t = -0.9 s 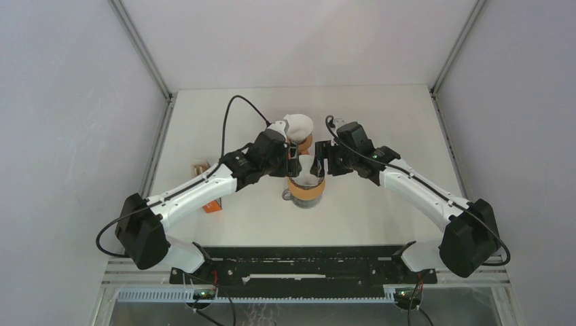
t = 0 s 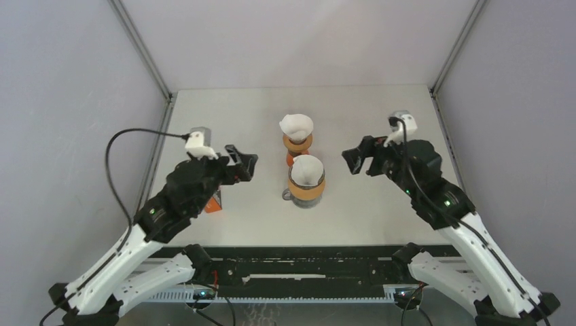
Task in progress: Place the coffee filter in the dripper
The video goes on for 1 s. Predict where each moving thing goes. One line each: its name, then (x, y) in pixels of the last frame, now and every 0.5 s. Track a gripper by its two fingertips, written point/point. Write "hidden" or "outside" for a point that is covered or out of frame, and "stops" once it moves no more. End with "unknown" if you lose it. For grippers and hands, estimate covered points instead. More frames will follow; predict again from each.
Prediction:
robot's left gripper: (230, 157)/(255, 155) (176, 176)/(199, 170) (169, 185)/(192, 177)
robot's right gripper: (344, 151)/(367, 148) (388, 165)/(415, 166) (391, 170)/(418, 172)

